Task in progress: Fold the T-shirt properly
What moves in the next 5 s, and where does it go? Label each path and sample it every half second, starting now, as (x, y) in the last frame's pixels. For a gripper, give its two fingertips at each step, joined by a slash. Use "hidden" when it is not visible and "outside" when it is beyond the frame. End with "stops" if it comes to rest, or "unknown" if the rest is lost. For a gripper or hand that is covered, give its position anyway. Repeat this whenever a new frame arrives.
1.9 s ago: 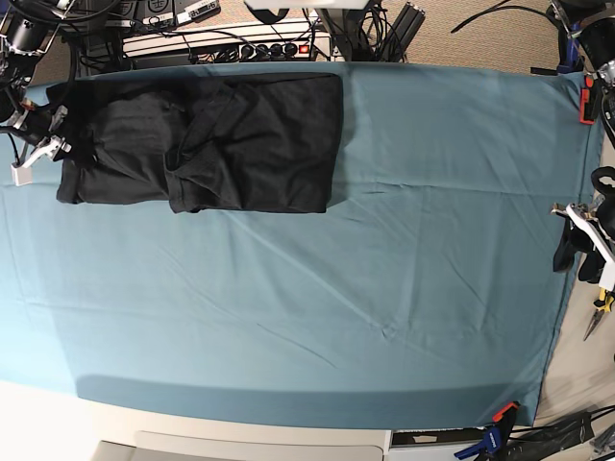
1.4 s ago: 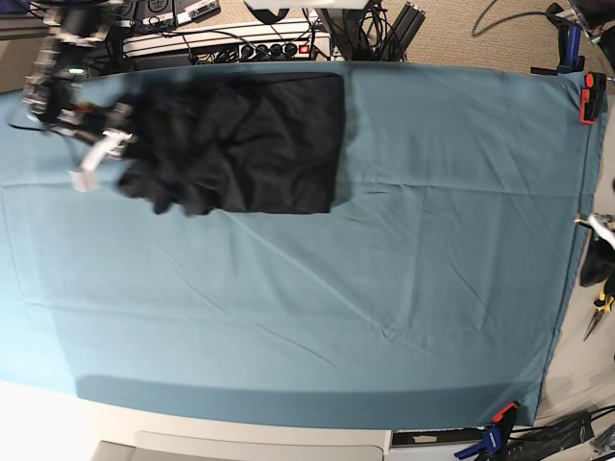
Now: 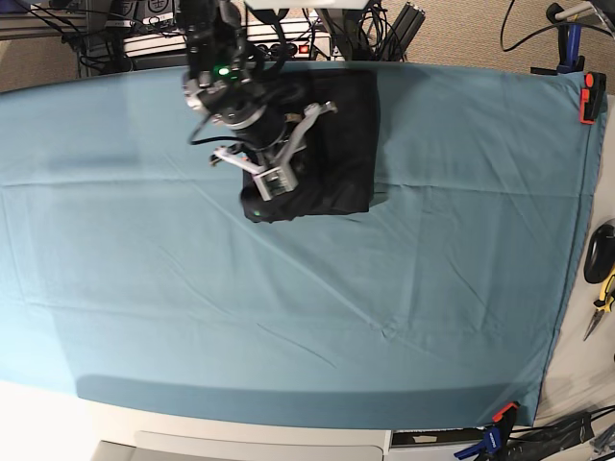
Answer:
robot's right gripper: (308, 158)/(303, 160) (308, 163)/(303, 166) (331, 152)/(317, 162) (339, 147)/(327, 158) (386, 133)/(374, 144) (371, 170)/(358, 182) (307, 164)/(292, 174) (301, 101)/(287, 110) (343, 82)/(331, 94) (333, 169)/(320, 181) (219, 215)/(190, 214)

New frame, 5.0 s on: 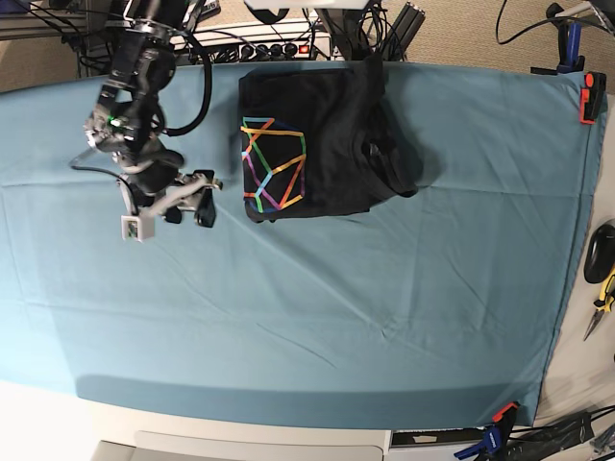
robot's left gripper: outside outside outside outside outside outside (583, 200)/(567, 196) (520, 134)/(504, 130) (399, 90)/(385, 81) (386, 95)/(371, 86) (376, 99)/(354, 84)
robot's right gripper: (219, 215)/(190, 214) (253, 188)/(235, 186) (259, 204)/(240, 205) (294, 211)/(270, 213) (269, 214)/(249, 213) (263, 213)/(255, 213) (261, 212)/(258, 212) (277, 206)/(274, 206) (283, 203)/(280, 204) stops

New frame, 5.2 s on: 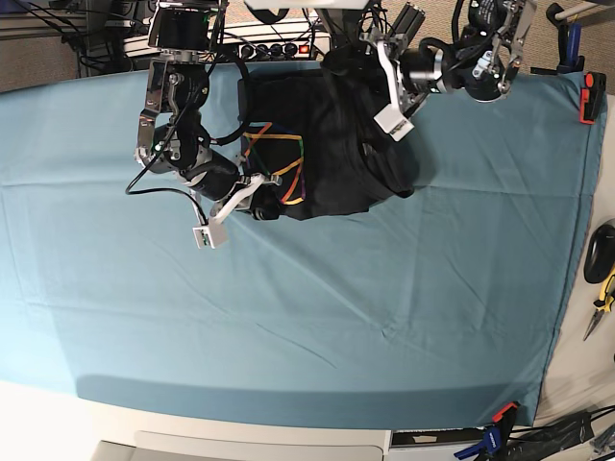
black T-shirt with colourful line print: (320, 142) (321, 143) (323, 146) (331, 155) (337, 160) (331, 168) (343, 186) (344, 192) stops
robot's left gripper: (356, 86)/(334, 69) (358, 101)/(335, 83) (355, 99)/(350, 96) (378, 123)/(373, 120) (401, 158)/(396, 155) (387, 189)/(382, 186) (389, 233)/(384, 230) (395, 229)/(390, 226) (406, 231)/(388, 217) (464, 251)/(445, 237) (431, 265)/(430, 264)
robot's right gripper: (282, 203)/(280, 204) (282, 203)/(280, 204) (282, 203)/(280, 204) (279, 201)/(276, 201) (273, 175)/(270, 176) (280, 144)/(277, 144) (310, 137)/(307, 138) (291, 149)/(288, 149) (302, 149)/(284, 153) (280, 204)/(260, 209) (280, 259)/(279, 259)

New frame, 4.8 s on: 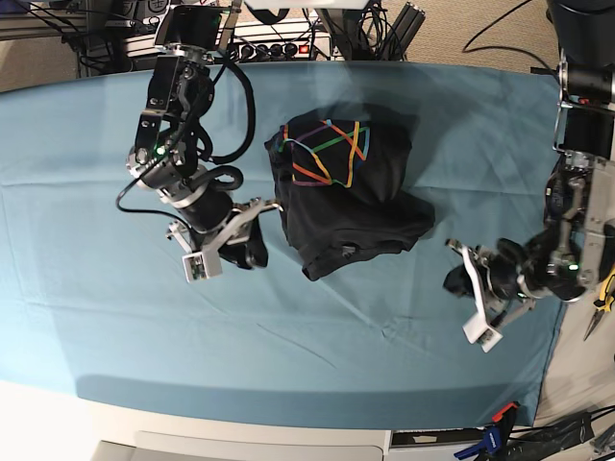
robot's left gripper: (452, 285)/(451, 284) (374, 226)/(373, 225) (332, 185)/(331, 184) (346, 179)/(346, 178) (377, 171)/(377, 170) (375, 162)/(375, 162) (372, 159)/(371, 158) (381, 151)/(380, 151) (400, 118)/(400, 118) (401, 125)/(400, 125) (402, 128)/(402, 128)
robot's right gripper: (273, 249)/(259, 253) (301, 266)/(300, 266) (330, 262)/(329, 262) (333, 261)/(333, 261) (324, 247)/(324, 247) (323, 260)/(322, 260) (375, 261)/(374, 261) (385, 228)/(385, 229) (374, 230)/(374, 230) (354, 251)/(354, 252) (335, 293)/(334, 294)

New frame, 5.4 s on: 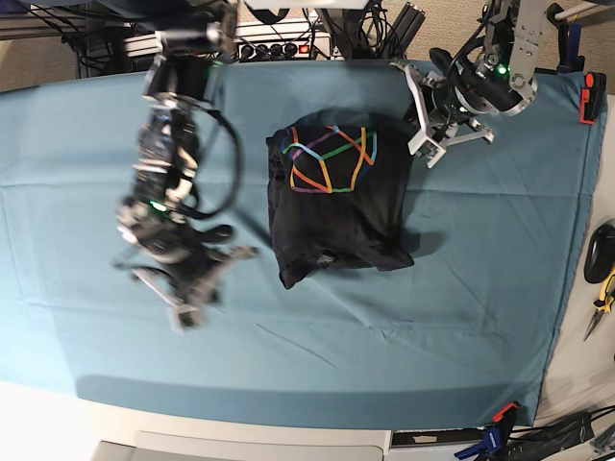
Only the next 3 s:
robot's left gripper: (411, 123)/(410, 122) (415, 120)/(414, 119) (449, 42)/(449, 41) (464, 18)/(463, 17) outside outside outside
robot's right gripper: (227, 294)/(226, 294) (119, 160)/(118, 160) (114, 53)/(114, 53) (128, 8)/(128, 8) outside outside (193, 6)/(193, 6)

